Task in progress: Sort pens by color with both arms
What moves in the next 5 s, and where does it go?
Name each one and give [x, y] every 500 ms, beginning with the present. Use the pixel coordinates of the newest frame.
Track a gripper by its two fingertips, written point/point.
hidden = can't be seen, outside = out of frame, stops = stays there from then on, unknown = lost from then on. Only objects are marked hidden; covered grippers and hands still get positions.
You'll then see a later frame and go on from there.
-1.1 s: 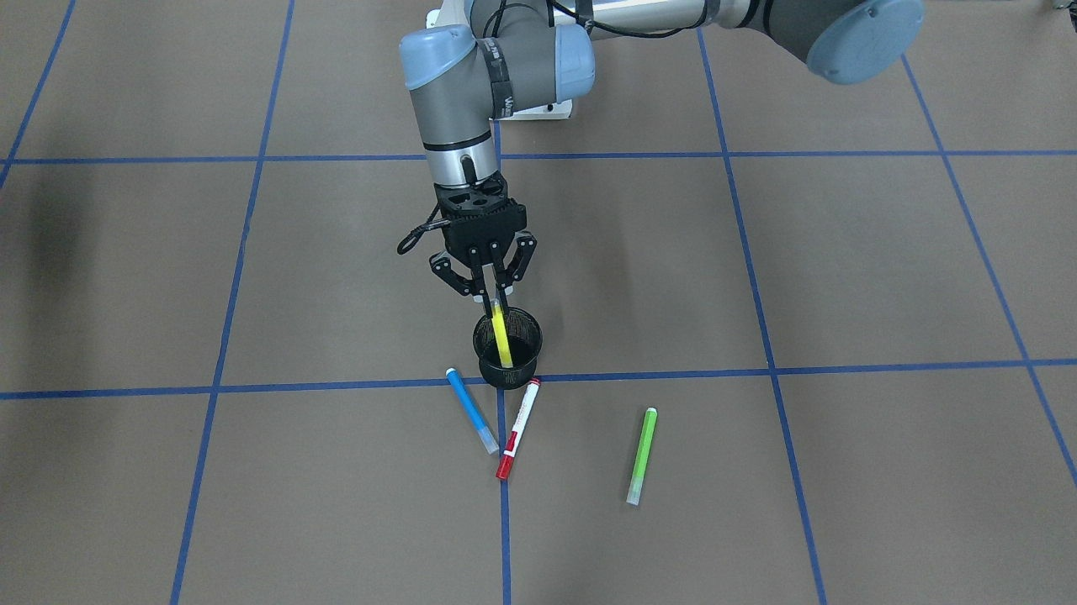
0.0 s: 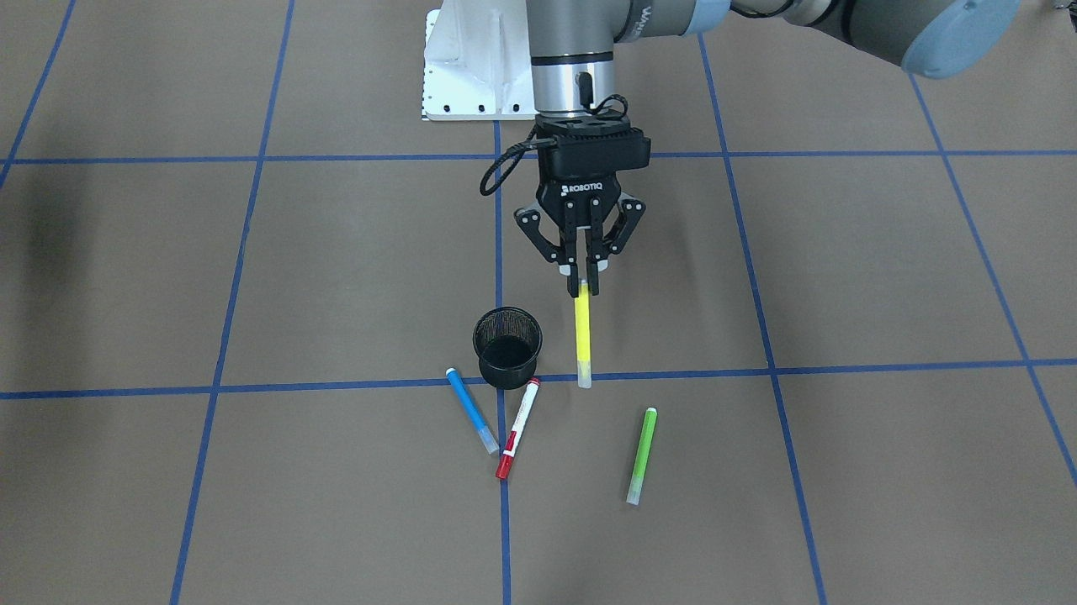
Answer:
yellow highlighter pen: [582, 334] [641, 398] [700, 461] [720, 486] [693, 466] [684, 460] stops
robot's left gripper: [588, 294]/[574, 295] [646, 381]/[632, 384] [716, 451]/[703, 455] [723, 445]/[711, 448] [707, 431]/[694, 434] [721, 412]/[660, 423] [768, 383]/[688, 392] [939, 298]/[844, 305] outside/[993, 232] outside outside

